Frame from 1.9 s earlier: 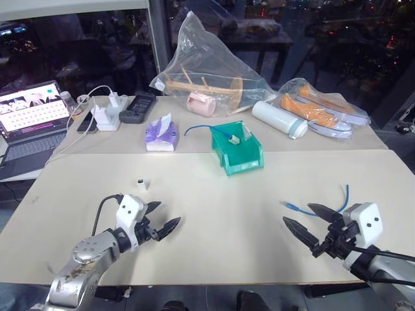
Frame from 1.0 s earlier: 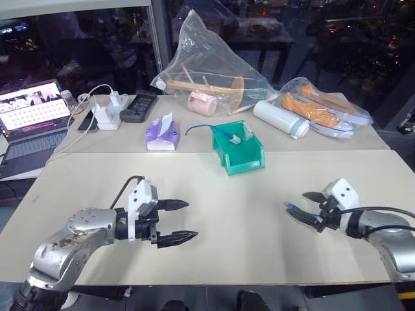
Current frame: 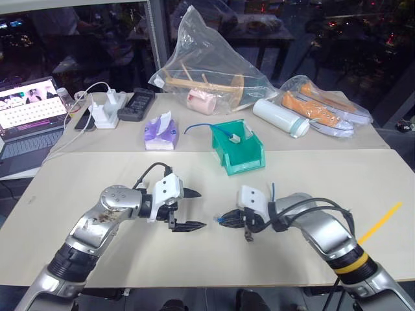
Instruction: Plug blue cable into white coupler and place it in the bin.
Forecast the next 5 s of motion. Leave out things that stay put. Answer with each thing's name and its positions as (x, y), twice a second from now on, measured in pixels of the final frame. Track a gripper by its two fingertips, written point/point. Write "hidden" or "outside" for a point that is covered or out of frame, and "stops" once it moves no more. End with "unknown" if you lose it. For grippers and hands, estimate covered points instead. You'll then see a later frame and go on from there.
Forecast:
short blue network cable: (253, 214) (253, 216) (256, 213) (271, 200) (286, 205) (291, 211) (291, 207) (292, 200) (292, 198) (291, 190) (278, 185)
left gripper: (202, 196)/(207, 224) (208, 206)/(212, 235) (217, 204)/(221, 227) (238, 205)/(240, 215) (256, 214)/(257, 218) (262, 218)/(263, 224) (261, 216)/(261, 221) (259, 212)/(260, 216) (250, 208)/(252, 214) (200, 195)/(212, 207) (136, 193)/(164, 196)
right gripper: (220, 218)/(219, 224) (231, 201)/(222, 225) (251, 197)/(240, 218) (246, 212)/(245, 223) (244, 206)/(249, 217) (247, 196)/(255, 216) (261, 195)/(269, 214) (264, 205)/(267, 212) (263, 202)/(265, 209) (262, 193)/(264, 200) (252, 190)/(254, 197)

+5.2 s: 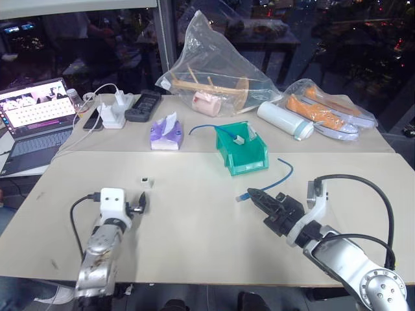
short blue network cable: (273, 183) (276, 185) (275, 183) (264, 175) (267, 190) (270, 192) (269, 192) (268, 192) (267, 187) (262, 186) (257, 186)
small white coupler: (146, 183) (146, 183) (164, 189) (232, 212) (236, 217) stops
left gripper: (110, 192)/(145, 191) (134, 181)/(158, 180) (161, 186)/(171, 187) (234, 210)/(241, 219) (238, 216)/(246, 225) stops
right gripper: (248, 189)/(250, 196) (249, 190)/(251, 197) (248, 188)/(250, 195) (238, 184)/(240, 190) (242, 201)/(245, 207) (246, 202)/(248, 208) (244, 204)/(247, 209) (244, 204)/(246, 210) (243, 204)/(245, 210) (241, 204)/(243, 210) (238, 204)/(241, 210)

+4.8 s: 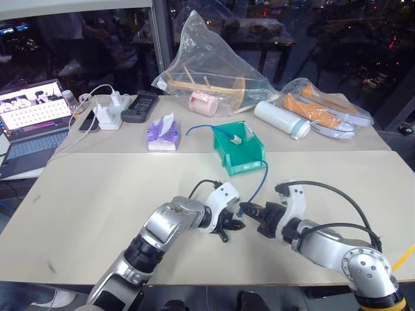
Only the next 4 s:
short blue network cable: (258, 186) (255, 185) (260, 178) (272, 167) (320, 141) (324, 145) (288, 116) (233, 123) (219, 134)
small white coupler: (237, 219) (236, 220) (239, 213) (247, 202) (281, 174) (286, 179) (264, 154) (230, 157) (225, 157)
left gripper: (237, 217)/(246, 225) (236, 218)/(245, 226) (229, 216)/(239, 228) (219, 212)/(232, 231) (179, 178)/(196, 189) (153, 167)/(173, 177) (152, 169)/(173, 180) (156, 169)/(177, 180) (160, 168)/(180, 181)
right gripper: (239, 203)/(242, 209) (237, 205)/(240, 210) (241, 198)/(244, 203) (252, 186)/(254, 191) (291, 158)/(293, 165) (296, 164)/(299, 170) (268, 138)/(269, 143) (246, 142)/(243, 147) (298, 167)/(278, 181)

